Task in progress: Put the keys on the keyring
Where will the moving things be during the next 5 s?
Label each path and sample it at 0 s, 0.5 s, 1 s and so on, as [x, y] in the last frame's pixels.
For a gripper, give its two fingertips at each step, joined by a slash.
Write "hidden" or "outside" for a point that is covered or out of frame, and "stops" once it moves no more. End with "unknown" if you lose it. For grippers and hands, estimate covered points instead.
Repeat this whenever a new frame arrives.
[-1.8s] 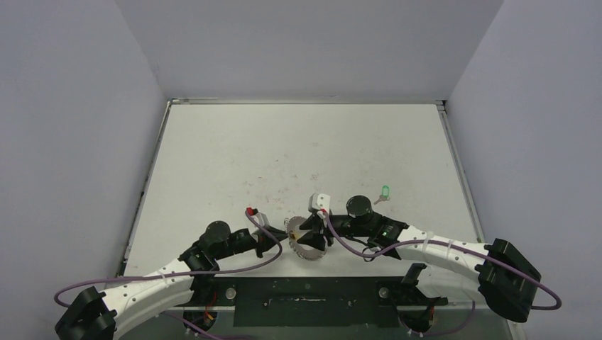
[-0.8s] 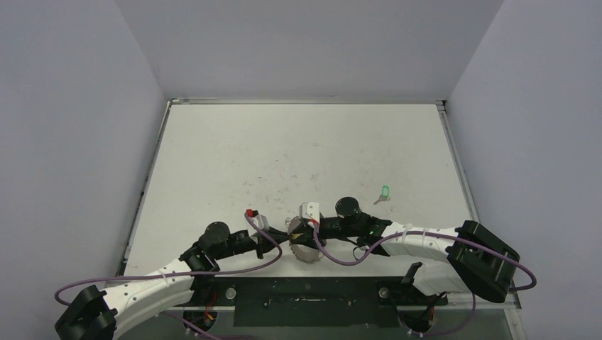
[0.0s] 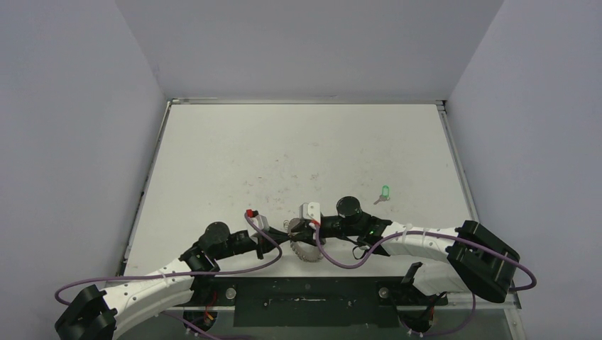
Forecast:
robot's left gripper: [289, 235]/[290, 236] [290, 235]/[290, 236] [288, 232]/[289, 234] [286, 228]/[290, 239] [285, 223]/[292, 236] [285, 224]/[292, 233] [291, 227]/[295, 234] [291, 229]/[292, 230] [287, 232]/[287, 233] [289, 237]/[290, 239] [291, 239]/[292, 241]

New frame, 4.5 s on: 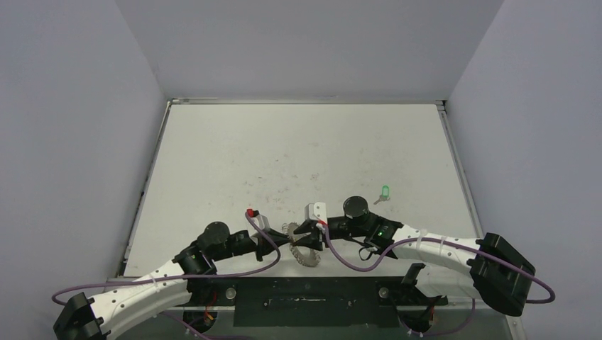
robot's left gripper: [289, 237]/[290, 239] [291, 239]/[292, 241] [291, 239]/[292, 242] [285, 225]/[289, 236] [281, 224]/[286, 236] [287, 226]/[289, 231] [289, 225]/[291, 231] [289, 227]/[291, 233] [289, 230]/[290, 232] [285, 232]/[286, 234] [287, 235]/[287, 237]
robot's right gripper: [294, 242]/[293, 232] [293, 243]/[292, 236] [292, 240]/[292, 237] [295, 230]/[295, 227] [292, 230]/[292, 227] [291, 231]/[292, 229] [292, 231]/[292, 228] [291, 231]/[292, 229] [291, 232]/[292, 229] [295, 230]/[298, 217] [291, 238]/[291, 226]

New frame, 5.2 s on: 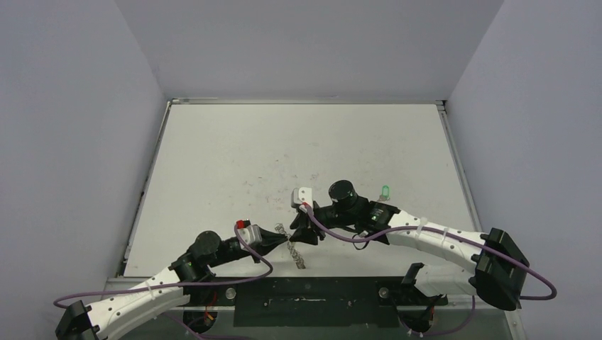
robot's left gripper: [287, 235]/[288, 238] [287, 236]/[288, 238] [284, 232]/[286, 238] [282, 224]/[287, 237] [281, 225]/[286, 238] [287, 226]/[290, 232] stops

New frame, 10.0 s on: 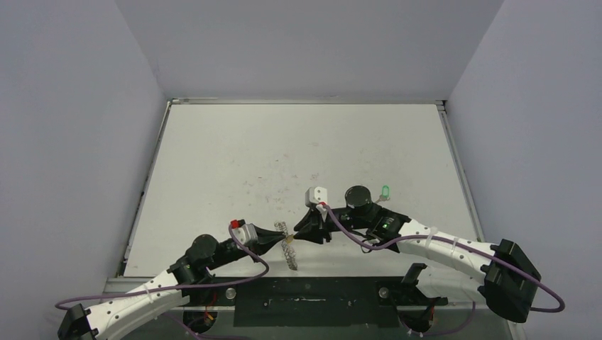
metal disc with keyrings: [287, 246] [286, 246] [287, 246] [293, 238] [298, 232] [297, 230] [296, 229] [284, 233] stops
key with yellow tag: [290, 239] [289, 241] [290, 240] [302, 224] [312, 210] [308, 207] [305, 204] [303, 208] stops
robot's left gripper: [285, 233]/[285, 235] [285, 233]/[286, 235] [285, 233]/[286, 235] [293, 214]/[295, 215] [284, 197]/[308, 203] [257, 206]/[280, 197] [242, 231]/[266, 222] [263, 226]/[282, 220] [253, 214]/[278, 211] [254, 239]/[271, 233] [261, 231]/[275, 226]
robot's right gripper: [293, 236]/[293, 229] [288, 240]/[288, 238] [290, 246]/[291, 230] [307, 226]/[324, 199] [323, 214]/[349, 202] [323, 221]/[350, 216] [299, 223]/[321, 219] [296, 236]/[305, 235] [302, 236]/[323, 234] [302, 230]/[317, 229] [303, 234]/[317, 232]

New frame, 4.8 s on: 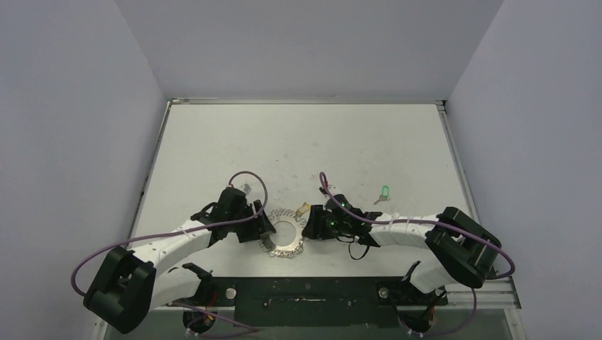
robot's left gripper: [260, 236]/[274, 230] [247, 223]/[271, 218] [240, 222]/[264, 217] [246, 230]/[268, 225] [247, 235]/[268, 228] [247, 238]/[268, 230] [246, 239]/[267, 231] [249, 237]/[265, 230] [252, 237]/[263, 232] [259, 234]/[265, 231] [260, 226]/[266, 224]
robot's right gripper: [303, 234]/[313, 232] [307, 234]/[327, 231] [306, 235]/[322, 231] [290, 236]/[296, 234] [296, 228]/[311, 223] [292, 228]/[305, 224] [280, 208]/[294, 203] [282, 213]/[287, 211] [272, 206]/[281, 203] [298, 224]/[306, 222] [309, 233]/[315, 232]

